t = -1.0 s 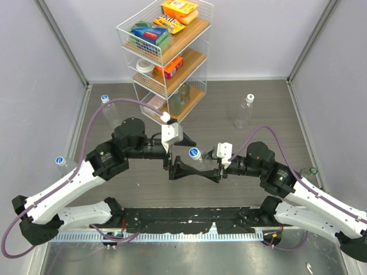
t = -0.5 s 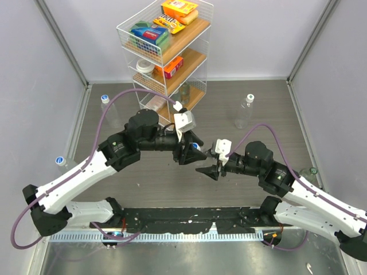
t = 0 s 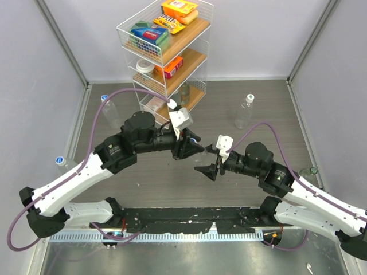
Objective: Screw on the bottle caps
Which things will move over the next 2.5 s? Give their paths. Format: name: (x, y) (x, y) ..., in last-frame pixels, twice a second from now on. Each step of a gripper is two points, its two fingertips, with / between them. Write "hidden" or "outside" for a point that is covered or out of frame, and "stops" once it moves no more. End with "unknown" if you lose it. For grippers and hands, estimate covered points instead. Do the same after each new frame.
clear bottle with blue cap: (198, 152) (169, 149) (138, 148) (129, 149) (124, 149) (124, 149)
robot's left gripper: (201, 140)/(204, 147) (174, 128)/(181, 131) (138, 129)/(144, 128) (115, 132)/(122, 129) (107, 138)/(126, 127) (104, 139)/(124, 129)
robot's right gripper: (195, 166)/(201, 149) (205, 154)/(218, 139) (215, 147)/(231, 135) (216, 147)/(232, 136) (215, 148)/(231, 137) (221, 142)/(240, 136)

